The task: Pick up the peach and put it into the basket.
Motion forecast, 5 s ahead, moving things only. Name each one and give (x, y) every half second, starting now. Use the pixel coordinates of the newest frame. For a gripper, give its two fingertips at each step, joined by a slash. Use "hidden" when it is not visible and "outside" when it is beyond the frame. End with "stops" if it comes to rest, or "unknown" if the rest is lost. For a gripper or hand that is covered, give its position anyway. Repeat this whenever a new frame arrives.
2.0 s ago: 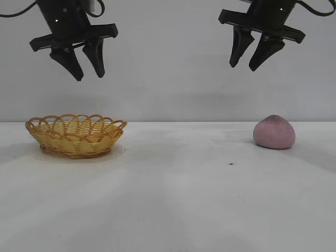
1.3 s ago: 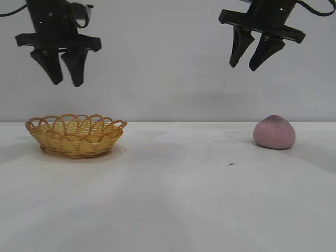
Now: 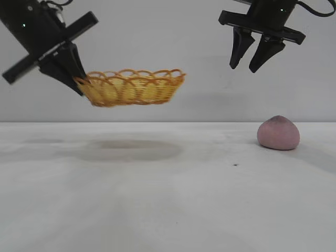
yellow wicker basket: (131, 88) (147, 116) (162, 145) (167, 154) stops
robot's left gripper: (93, 97)/(93, 97) (127, 145)/(127, 145) (118, 160)/(133, 151) (104, 151)/(132, 133) outside/(15, 136) outside outside stops
robot's right gripper: (233, 72)/(247, 75) (233, 73)/(247, 76) (232, 74)/(246, 77) (232, 74)/(246, 78) (232, 74)/(246, 78) (233, 75)/(247, 79) (233, 75)/(247, 79) (233, 76)/(247, 80) (233, 78)/(247, 81) (248, 84)/(262, 86) (266, 122)/(282, 123)

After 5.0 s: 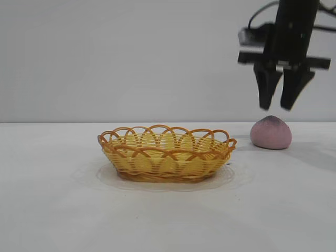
pink peach: (274, 133) (231, 70) (163, 87) (167, 139) (167, 145) stops
robot's right gripper: (266, 114)/(281, 115) (236, 73)/(236, 73) (167, 79)/(167, 79) (166, 125)/(171, 126) (162, 114)/(178, 116) (213, 75)/(227, 75) (313, 95)/(328, 95) outside outside stops

